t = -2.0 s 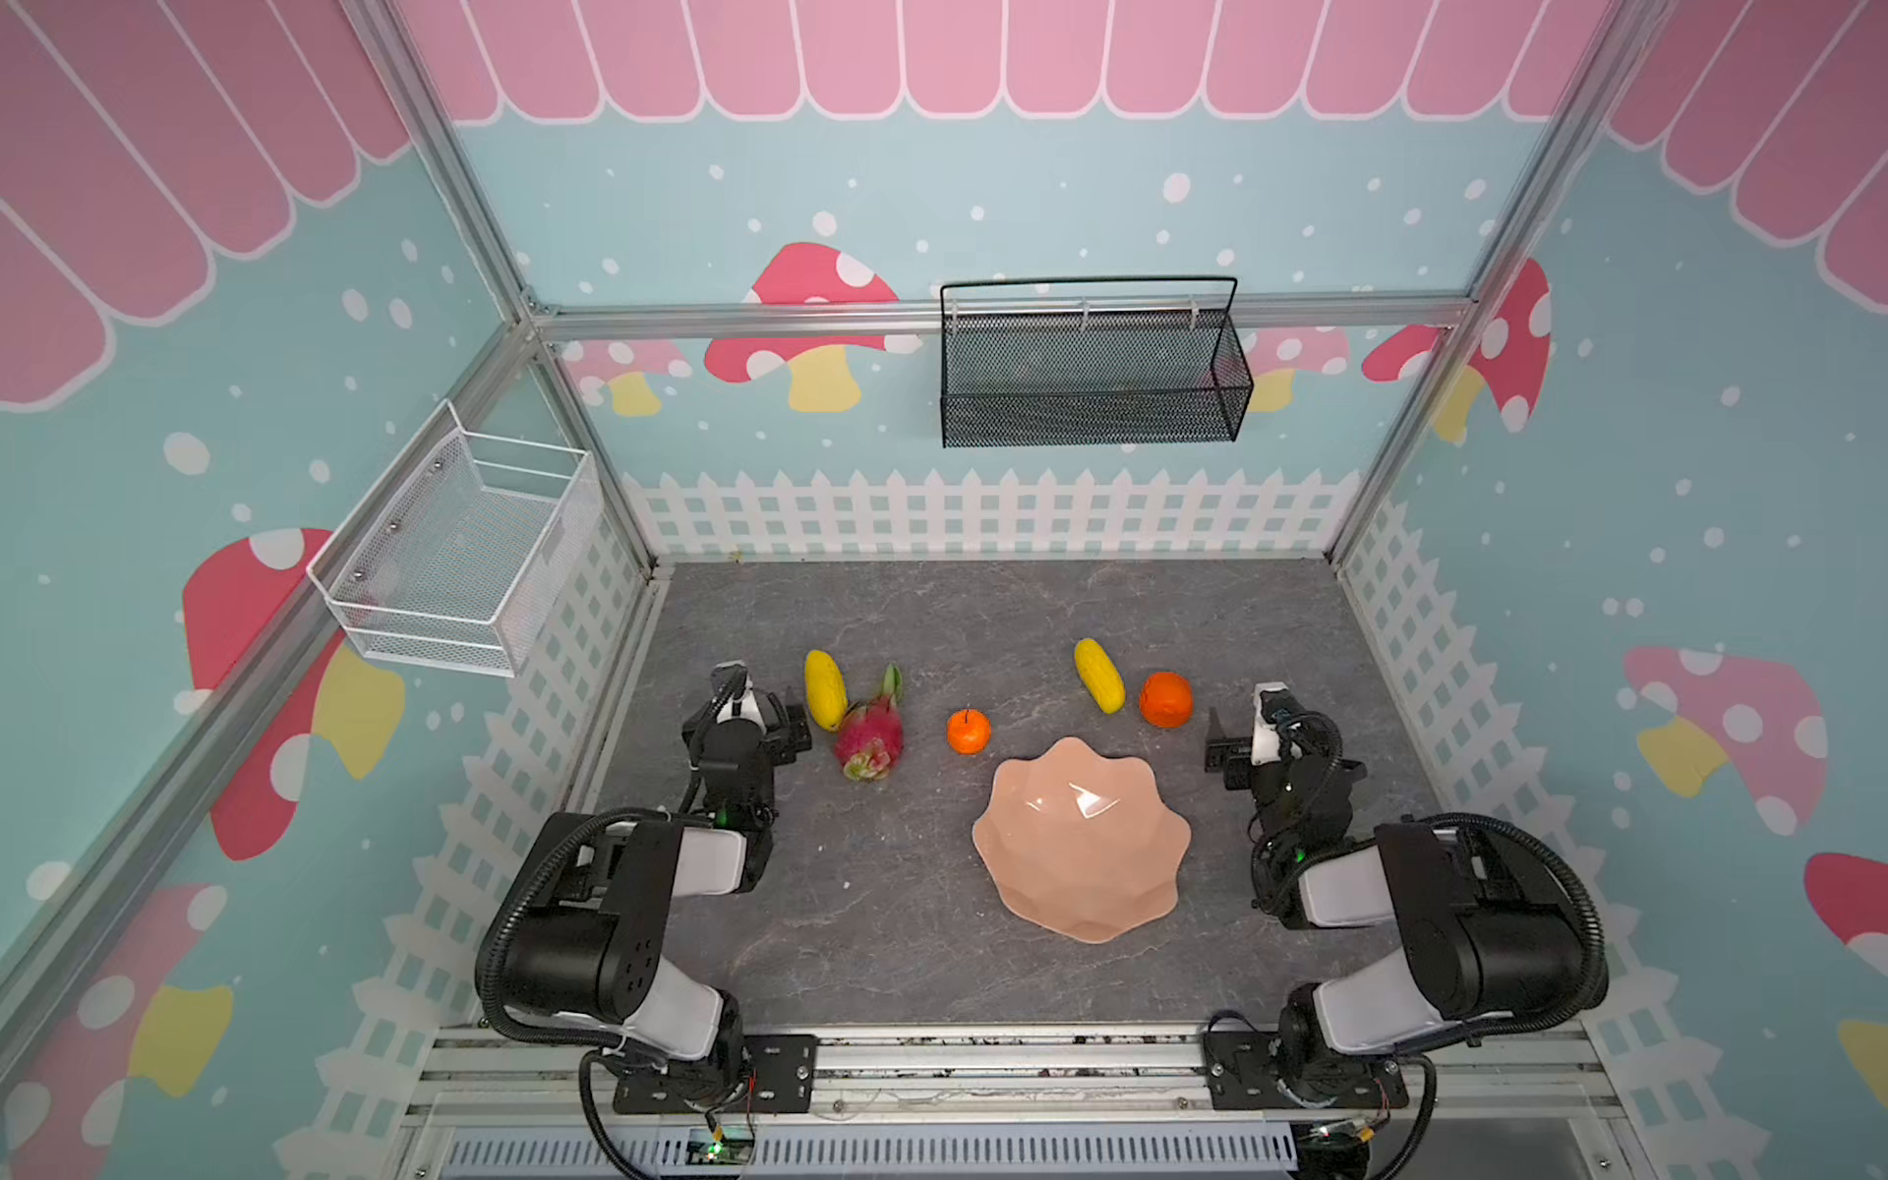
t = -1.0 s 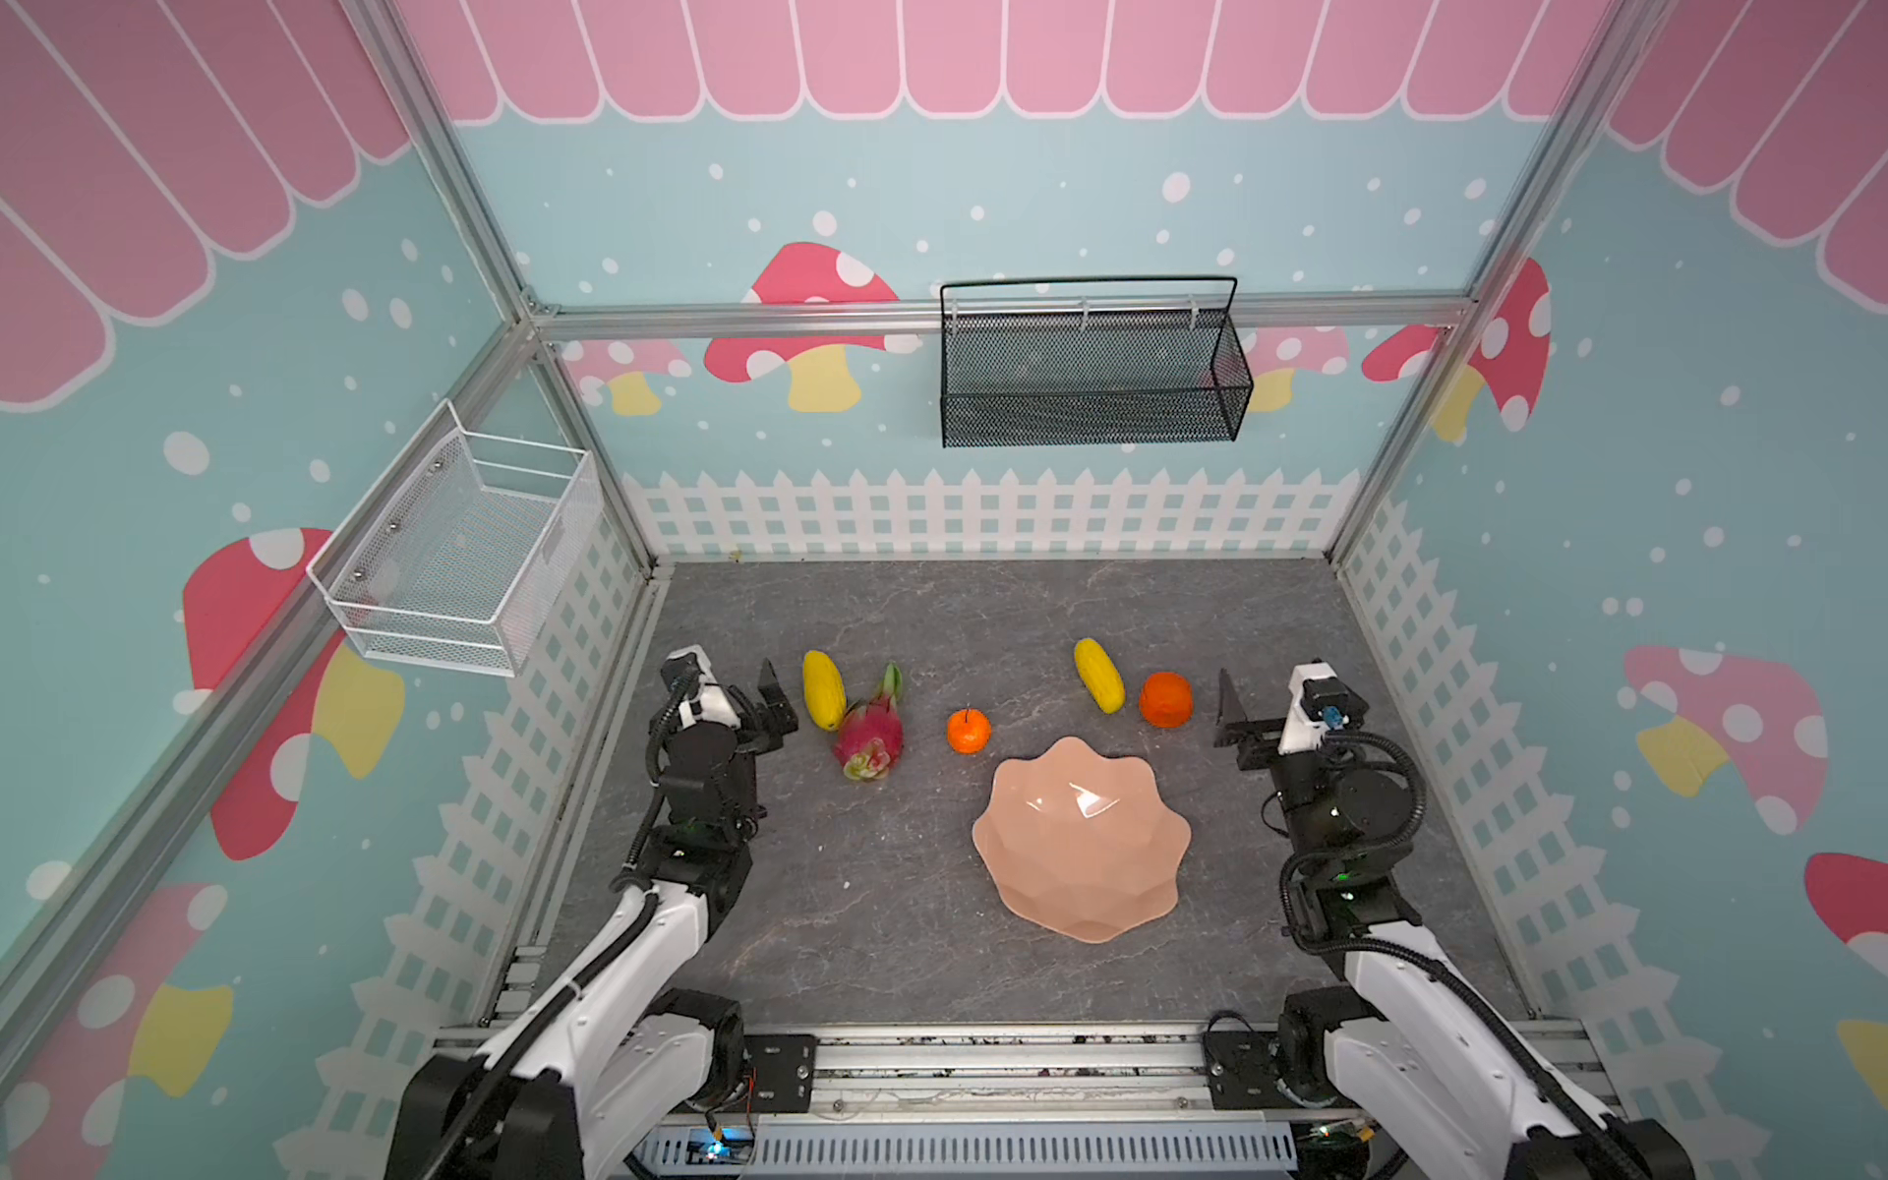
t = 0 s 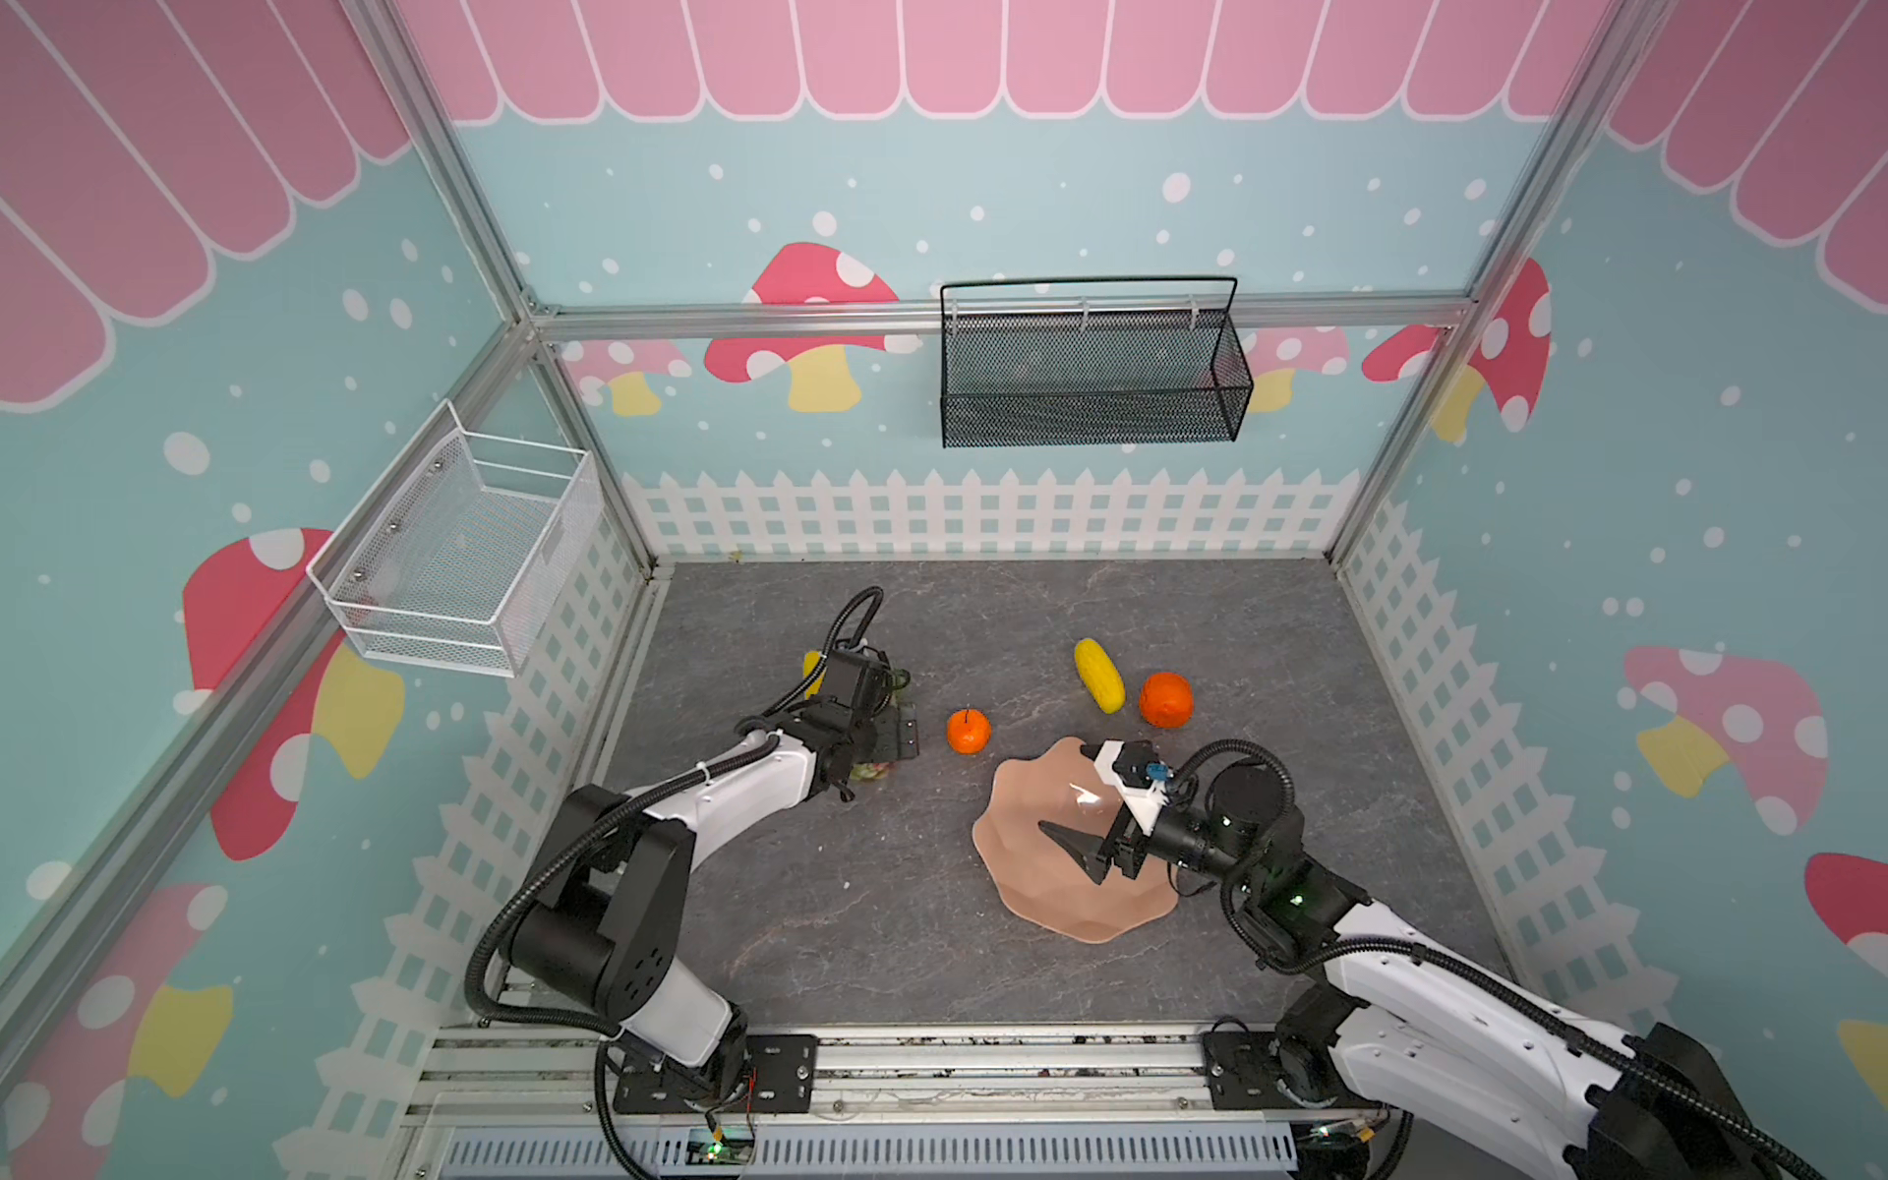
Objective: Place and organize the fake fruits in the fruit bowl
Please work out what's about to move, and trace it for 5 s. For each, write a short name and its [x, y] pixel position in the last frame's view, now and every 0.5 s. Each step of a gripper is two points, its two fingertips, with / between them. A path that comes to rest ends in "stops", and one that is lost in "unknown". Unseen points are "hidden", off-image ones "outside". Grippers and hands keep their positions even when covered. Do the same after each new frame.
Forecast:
pink dragon fruit: [870, 735] [912, 721] [1004, 780] [1071, 826] [1071, 841] stops
yellow oblong fruit: [823, 690] [823, 690] [823, 690] [823, 690] [823, 690] [823, 690] hidden [823, 690] [829, 701] [923, 741] [1024, 782]
robot's left gripper: [839, 730]/[907, 727] [865, 734]/[916, 736] [982, 778]/[1032, 799] [1037, 812]/[1085, 838] [1040, 829]/[1090, 857] [1001, 767]/[1072, 801] [767, 699]/[840, 684] [790, 687]/[849, 673] [813, 708]/[845, 699] [941, 751]/[975, 760] [1006, 788]/[1038, 806]
robot's right gripper: [1041, 823]/[1078, 758] [1050, 802]/[1096, 744] [1082, 823]/[1126, 776] [1092, 855]/[1135, 812] [1099, 855]/[1143, 812] [1096, 849]/[1143, 809] [1012, 813]/[1050, 765] [1017, 846]/[1048, 785] [1022, 843]/[1056, 782] [1069, 802]/[1113, 757] [1069, 802]/[1114, 756]

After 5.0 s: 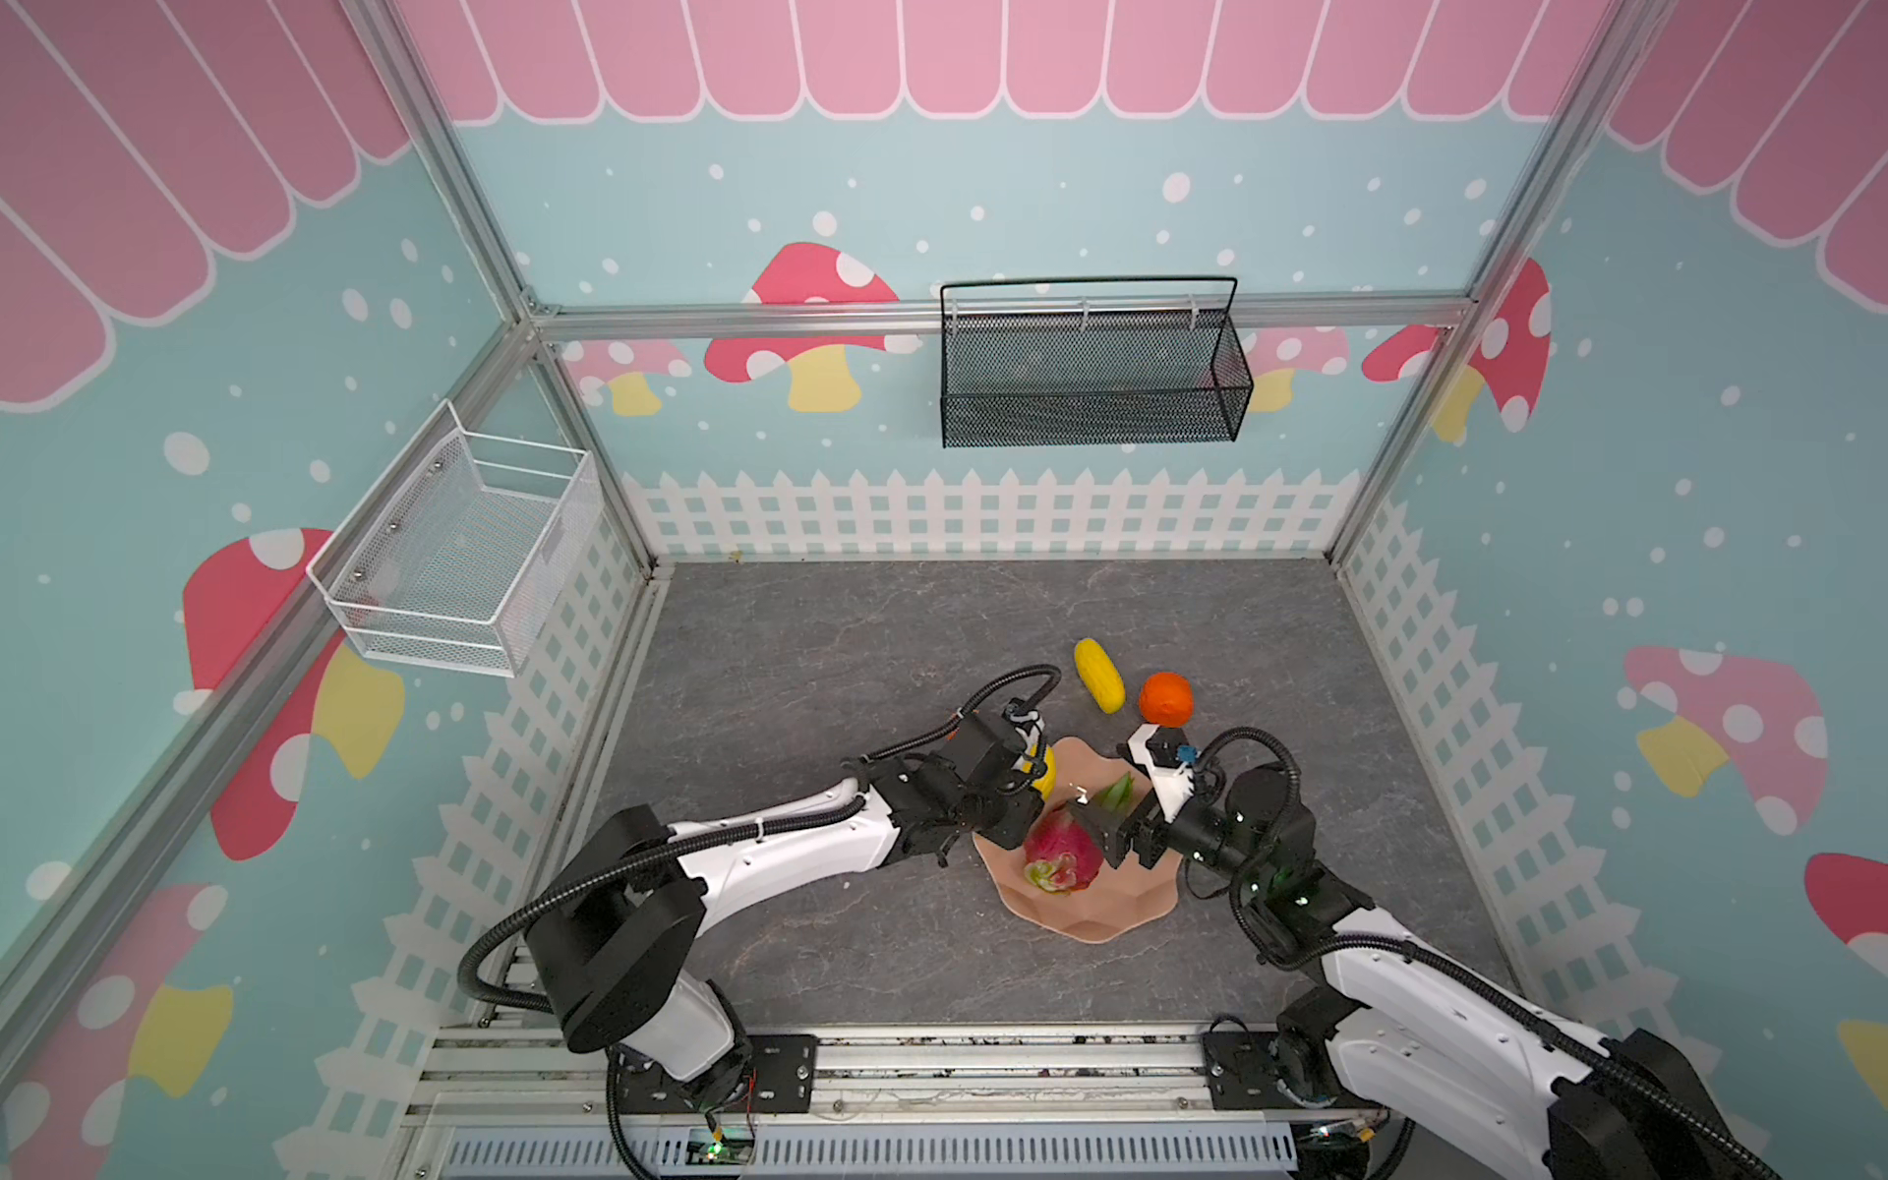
yellow oblong fruit: [1097, 676] [1097, 676] [1097, 676] [1097, 676] [1099, 676] [1129, 714] [1142, 820] [1135, 836] stops
robot's left gripper: [1006, 788]/[1038, 806] [1004, 791]/[1047, 817] [958, 724]/[1027, 762] [914, 739]/[985, 773] [910, 735]/[981, 767] [929, 757]/[995, 791] [943, 762]/[1007, 799] stops
robot's right gripper: [1069, 802]/[1114, 756] [1071, 799]/[1117, 755] [1080, 672]/[1140, 660] [1062, 665]/[1115, 649] [1079, 674]/[1103, 667] [1104, 758]/[1129, 750] [1131, 824]/[1157, 823] [1126, 829]/[1164, 828] [1148, 721]/[1201, 723] [1138, 683]/[1193, 685] [1143, 702]/[1182, 703]

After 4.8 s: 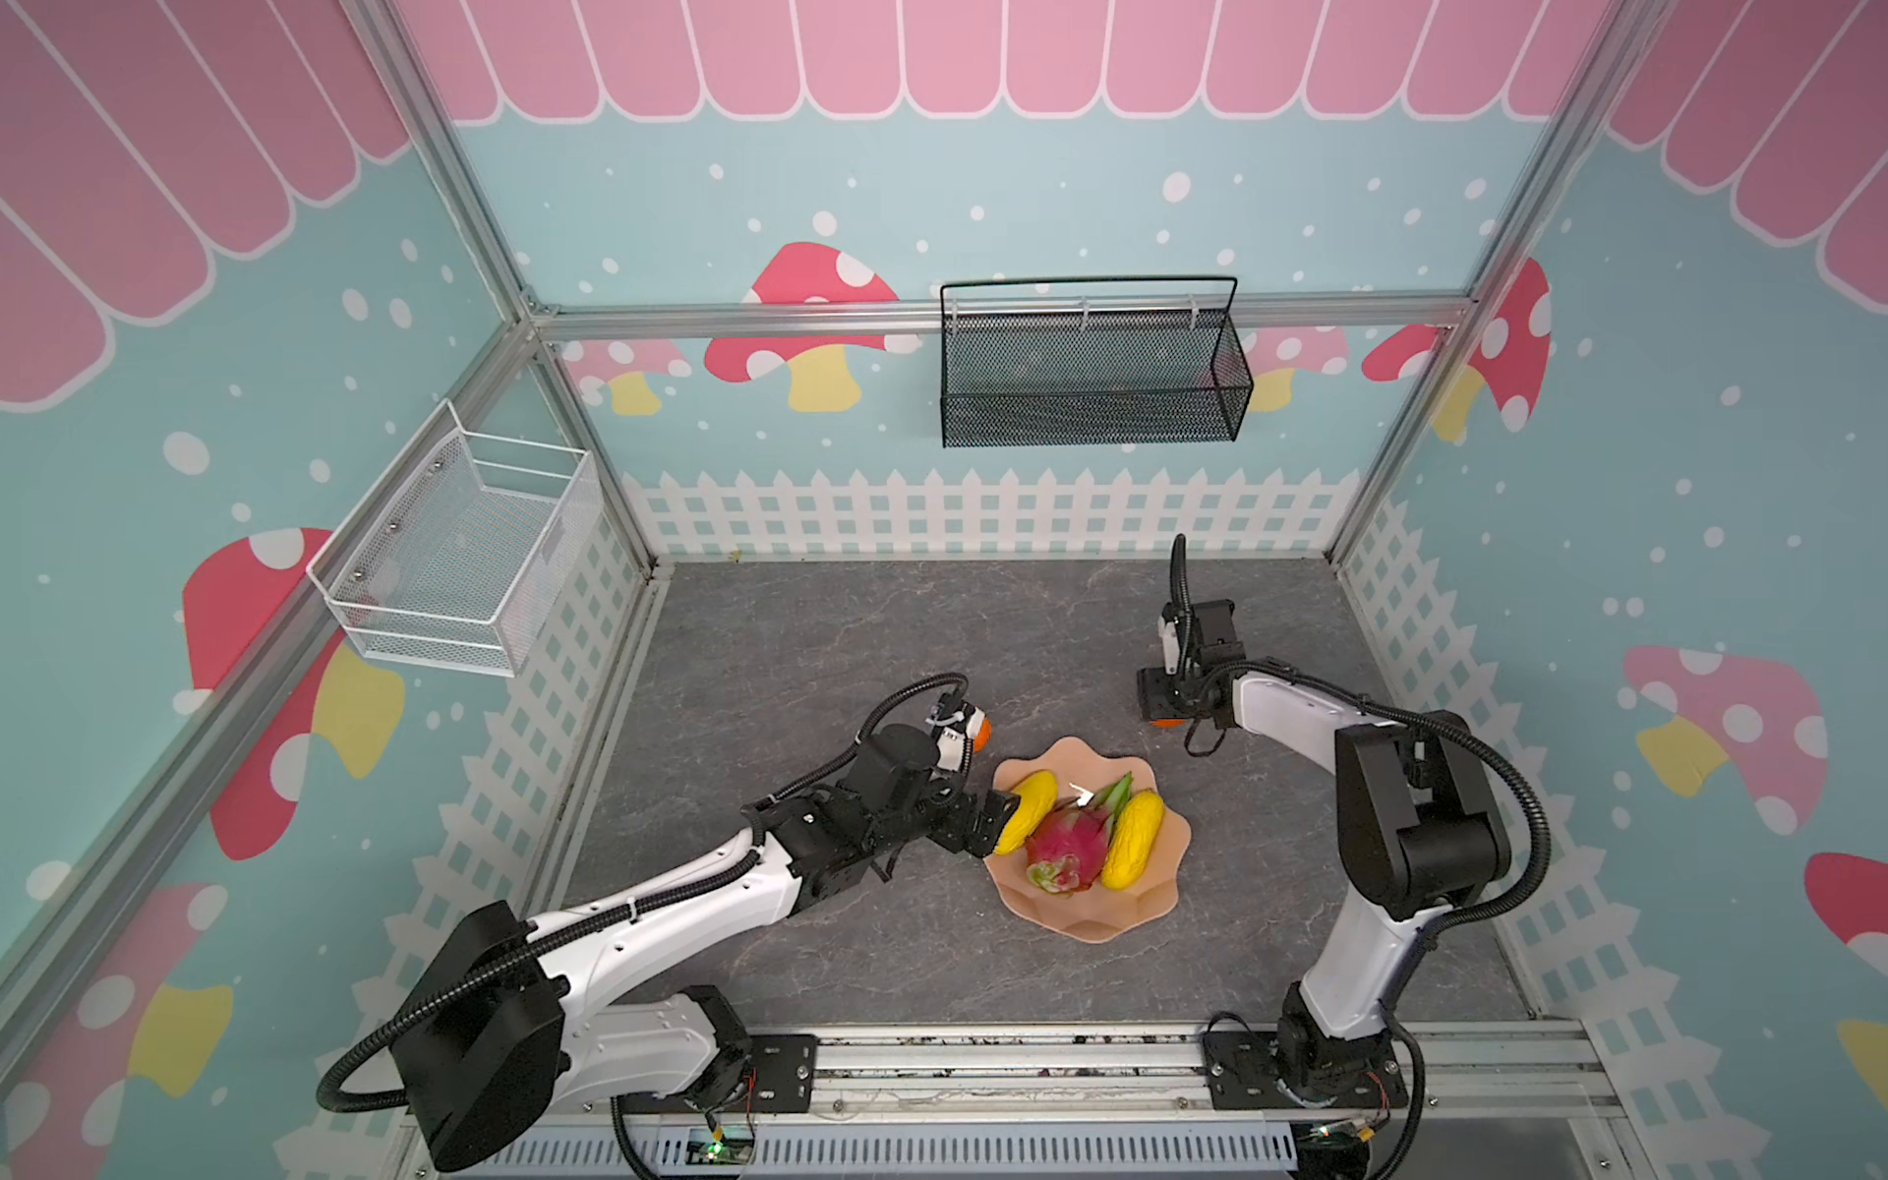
large orange: [1168, 702] [1160, 733] [1126, 758] [1099, 770] [1086, 773] stops
small orange with stem: [968, 729] [968, 729] [968, 729] [968, 729] [968, 729] [968, 729] hidden hidden hidden [1068, 853] [1090, 868]
robot's left gripper: [951, 765]/[1015, 802] [950, 768]/[1014, 802] [952, 766]/[1017, 796] [952, 767]/[1017, 797] [949, 768]/[1014, 798] [934, 737]/[999, 756] [946, 722]/[1003, 732] [951, 724]/[997, 731] [937, 722]/[971, 727] [1036, 813]/[1066, 837] [1074, 865]/[1101, 894]
robot's right gripper: [1141, 693]/[1184, 694] [1143, 730]/[1180, 727] [1107, 763]/[1138, 748] [1083, 776]/[1112, 761] [1071, 776]/[1107, 758] [1078, 759]/[1126, 734] [1052, 820]/[1100, 785] [1057, 844]/[1104, 809] [1072, 859]/[1119, 831] [1088, 895]/[1123, 864] [1107, 936]/[1133, 906]

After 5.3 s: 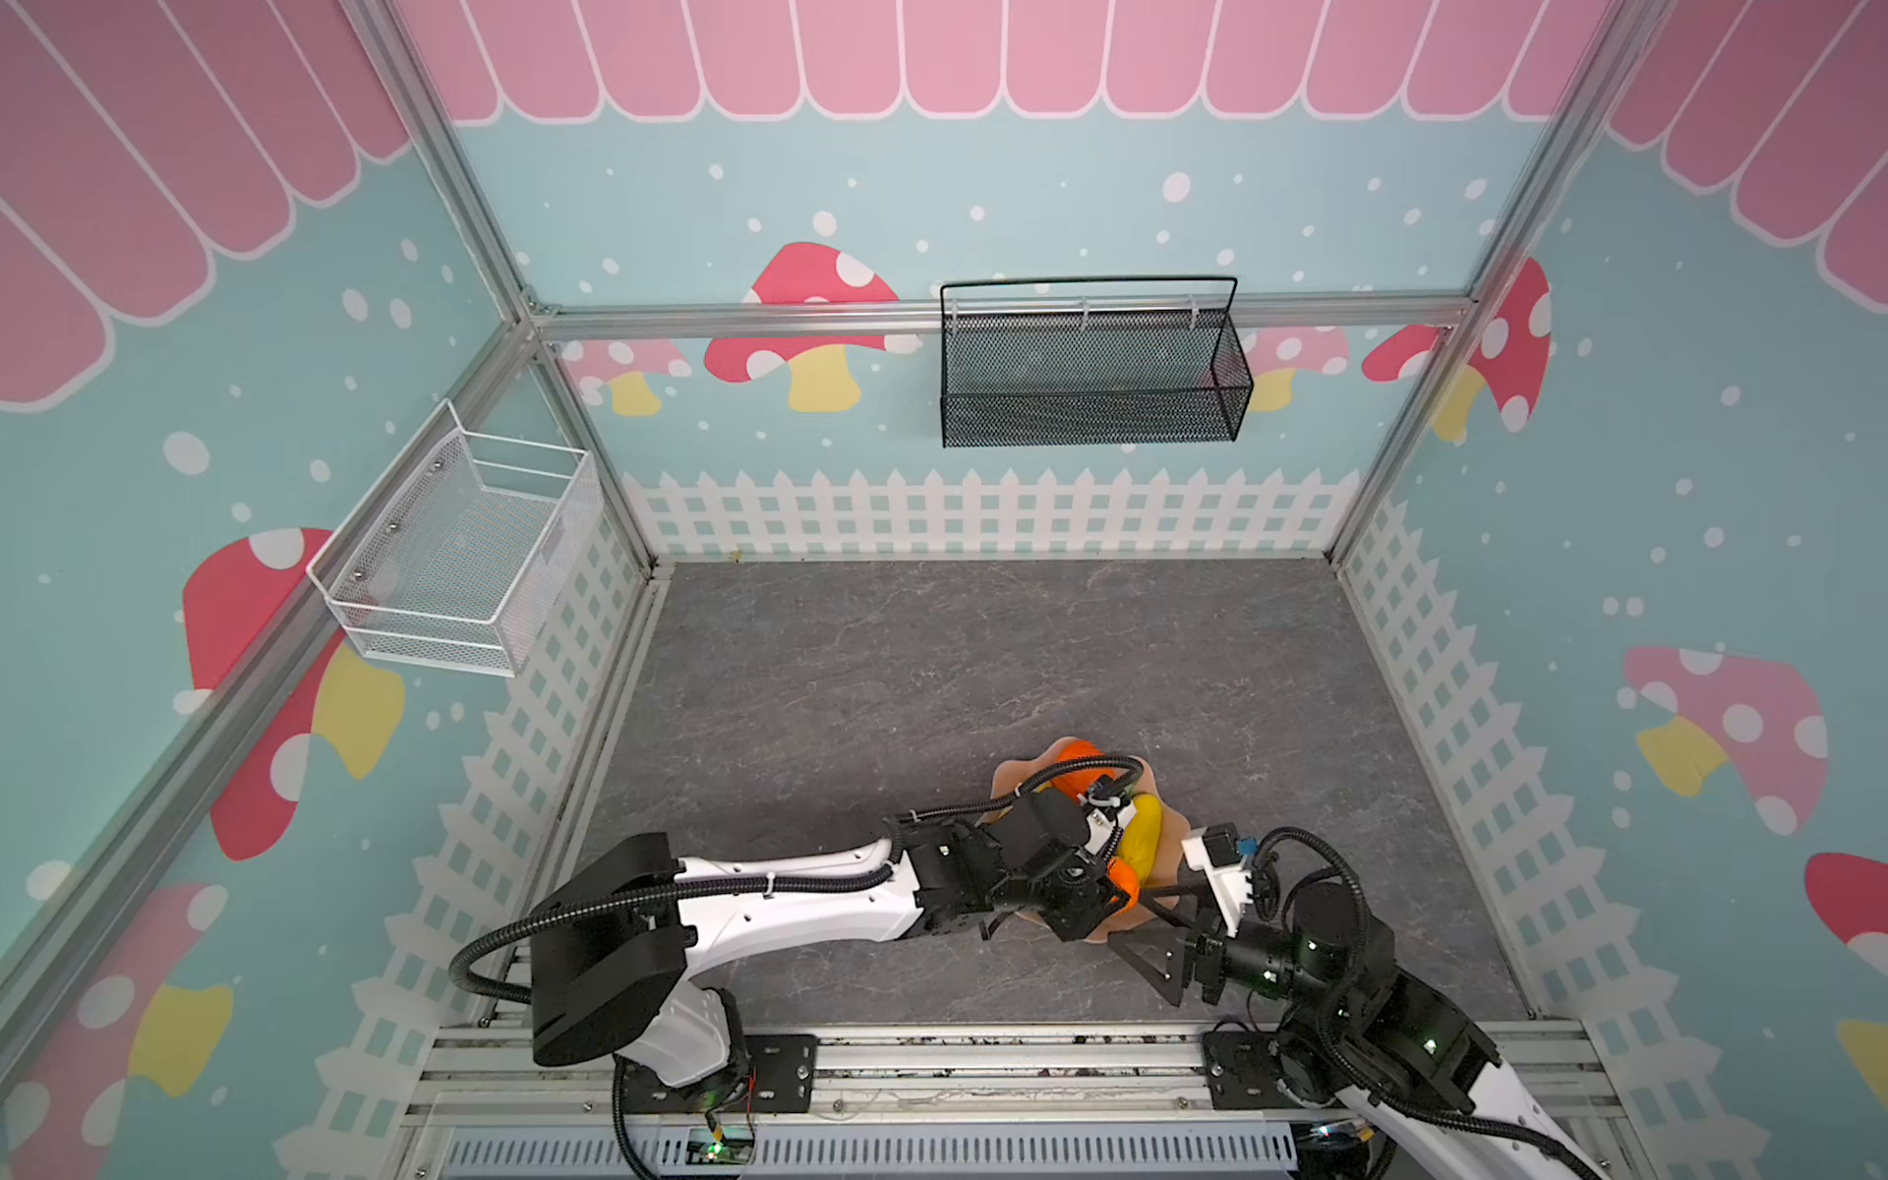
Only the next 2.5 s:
robot's left gripper: [1095, 868]/[1123, 900] [1087, 866]/[1129, 913] [982, 768]/[1053, 810] [704, 718]/[784, 694] [697, 746]/[768, 727] [706, 711]/[778, 695]
robot's right gripper: [1110, 937]/[1137, 907] [1112, 936]/[1138, 905] [1112, 894]/[1145, 875] [1123, 680]/[1179, 679] [1239, 738]/[1313, 748] [1213, 710]/[1285, 707]

